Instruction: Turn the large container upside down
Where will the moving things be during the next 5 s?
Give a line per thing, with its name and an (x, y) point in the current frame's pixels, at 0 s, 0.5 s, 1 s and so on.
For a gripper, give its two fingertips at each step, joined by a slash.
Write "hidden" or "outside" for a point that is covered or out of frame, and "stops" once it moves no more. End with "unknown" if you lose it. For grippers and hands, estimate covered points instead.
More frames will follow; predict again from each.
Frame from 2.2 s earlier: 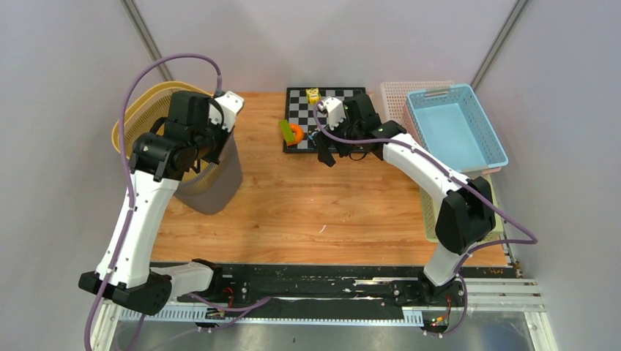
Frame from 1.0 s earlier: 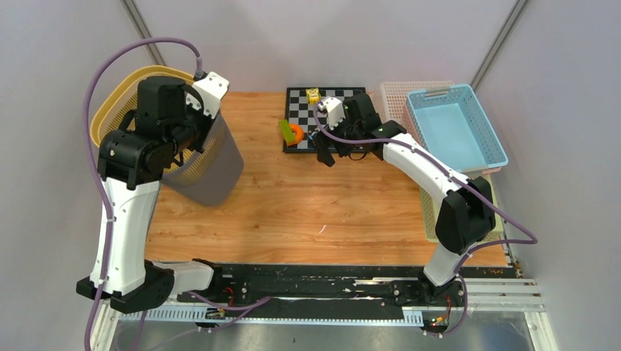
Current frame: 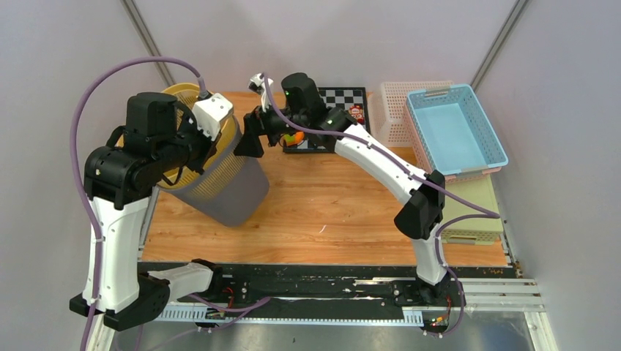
yellow slotted bin: (196, 153) (198, 158) (190, 149) (172, 133) (122, 88) (157, 88) (251, 92) (305, 102) (327, 127) (336, 160) (343, 192)
grey mesh bin: (206, 164) (208, 169) (206, 168) (199, 163) (194, 157) stops
robot's left gripper: (214, 148)/(215, 148) (218, 153)/(218, 154) (216, 153)/(216, 153) (204, 135)/(205, 135) (169, 99)/(169, 99) (170, 100)/(171, 101) (234, 63)/(234, 63) (271, 61)/(271, 61) (308, 91)/(308, 91) (333, 140)/(333, 140) (321, 147)/(326, 147)
robot's right gripper: (235, 151)/(248, 135) (232, 147)/(245, 132) (231, 146)/(246, 131) (236, 151)/(251, 135) (252, 147)/(262, 128) (297, 133)/(308, 115) (355, 128)/(371, 117) (369, 158)/(382, 140) (381, 186)/(398, 166) (396, 182)/(419, 163) (393, 182)/(414, 162)

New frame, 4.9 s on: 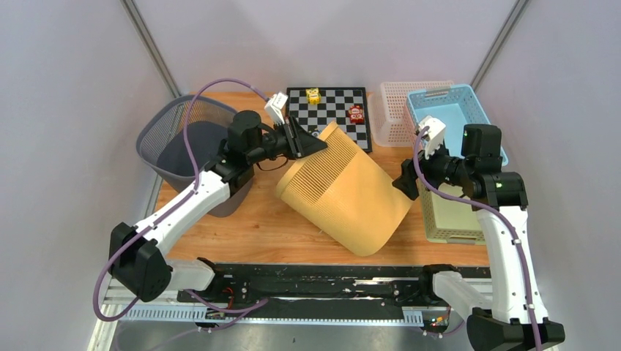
yellow slotted bin: (343, 189) (347, 202) (347, 202) (347, 202) (347, 202) (347, 202) (347, 202) (347, 201) (346, 200) (344, 198) (337, 191)
grey mesh bin: (193, 155) (193, 155) (193, 155) (188, 148) (183, 140) (179, 134) stops
robot's left gripper: (324, 144)/(327, 144) (307, 160)/(323, 163) (277, 112)/(301, 134) (220, 138)/(248, 161) (195, 143)/(216, 162) (194, 118)/(214, 136) (228, 104)/(257, 128) (281, 141)/(300, 164) (293, 151)/(311, 168) (303, 159)/(309, 165) (296, 156)/(300, 160)
robot's right gripper: (393, 182)/(415, 162) (385, 187)/(403, 164) (383, 193)/(399, 169) (382, 200)/(396, 173) (380, 203)/(394, 176) (380, 204)/(394, 176) (409, 218)/(426, 188) (420, 237)/(435, 207) (408, 225)/(423, 196) (403, 217)/(420, 189) (392, 210)/(411, 185)

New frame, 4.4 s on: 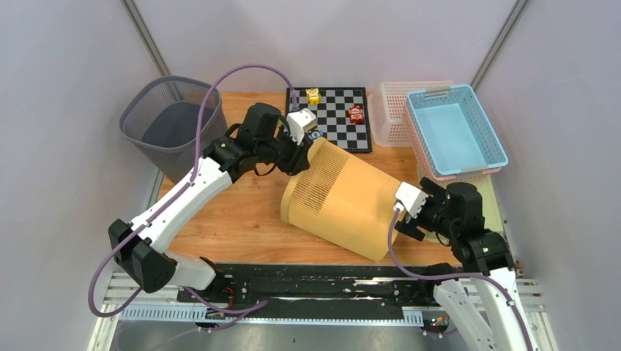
yellow slotted bin: (344, 199) (338, 192) (332, 185) (325, 182) (321, 181) (320, 181) (319, 181) (317, 178) (318, 174) (322, 170) (331, 167)
robot's left gripper: (303, 159)/(310, 166) (297, 156)/(302, 161) (287, 153)/(293, 158) (299, 165)/(304, 171) (286, 133)/(298, 145) (269, 140)/(283, 153) (272, 152)/(285, 163) (272, 151)/(285, 160) (270, 151)/(284, 159) (269, 155)/(282, 161) (272, 161)/(284, 166)
robot's right gripper: (404, 219)/(420, 190) (394, 211)/(412, 185) (387, 194)/(409, 171) (374, 169)/(395, 145) (372, 174)/(393, 161) (370, 191)/(384, 193) (369, 185)/(376, 188) (369, 176)/(375, 180) (370, 166)/(375, 171) (371, 153)/(376, 157) (372, 143)/(377, 146)

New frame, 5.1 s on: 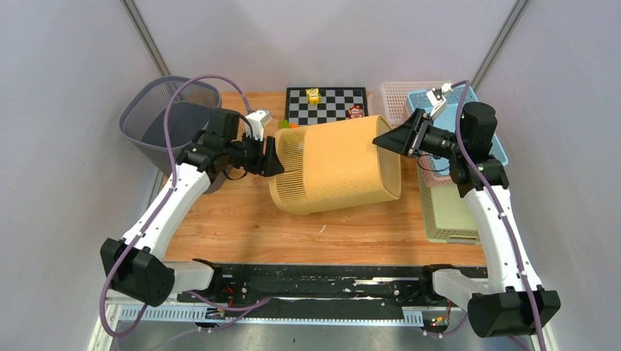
grey mesh bin: (179, 134) (179, 134) (179, 134) (179, 134) (179, 134) (179, 134) (179, 134) (179, 134) (179, 134) (179, 134) (181, 112)
robot's left gripper: (273, 166)/(285, 170) (279, 186)/(289, 190) (275, 193)/(285, 198) (270, 195)/(281, 201) (272, 193)/(282, 200) (269, 181)/(280, 191) (231, 124)/(260, 144) (197, 113)/(229, 126) (201, 121)/(221, 130) (212, 128)/(213, 128) (215, 124)/(215, 124)
robot's right gripper: (372, 140)/(377, 143) (368, 135)/(372, 136) (358, 135)/(363, 136) (345, 136)/(351, 134) (338, 149)/(343, 146) (340, 154)/(346, 147) (352, 155)/(367, 138) (363, 162)/(384, 143) (366, 167)/(388, 146) (366, 173)/(386, 152) (365, 182)/(379, 154)

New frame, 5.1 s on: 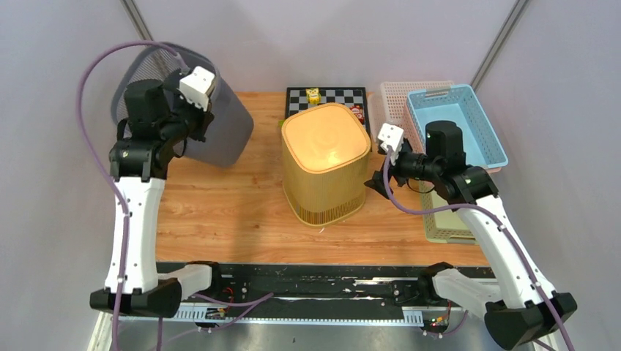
yellow slotted bin: (325, 163) (325, 163) (289, 165) (256, 166) (248, 166) stops
grey mesh bin: (182, 105) (190, 58) (203, 41) (232, 42) (315, 68) (344, 132) (350, 160) (353, 164) stops
robot's left gripper: (212, 114)/(212, 114) (208, 70)/(208, 71) (203, 43)/(203, 44) (223, 41)/(224, 42) (315, 83)/(315, 84) (344, 159)/(344, 160) (356, 184)/(356, 184) (361, 182)/(362, 190) (358, 147)/(364, 185) (273, 99)/(298, 132) (259, 130)/(281, 160)
robot's right gripper: (364, 182)/(377, 153) (358, 185)/(367, 158) (319, 200)/(323, 172) (309, 201)/(308, 170) (394, 202)/(405, 161) (415, 192)/(437, 150) (406, 193)/(425, 152) (404, 193)/(423, 152) (402, 193)/(420, 153) (383, 192)/(396, 154) (375, 191)/(386, 154)

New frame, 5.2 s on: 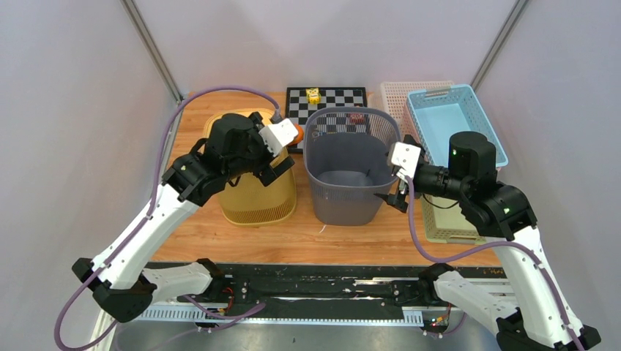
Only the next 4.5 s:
yellow slotted bin: (248, 166) (229, 157) (209, 150) (208, 149) (207, 148) (206, 136) (205, 116) (204, 101) (202, 90) (202, 90)
robot's left gripper: (260, 136)/(281, 164) (235, 138)/(258, 160) (212, 129)/(237, 152) (182, 140)/(214, 163) (175, 152)/(202, 173) (179, 131)/(201, 151) (180, 106)/(200, 126) (183, 84)/(201, 106) (173, 74)/(191, 96) (168, 70)/(193, 93)

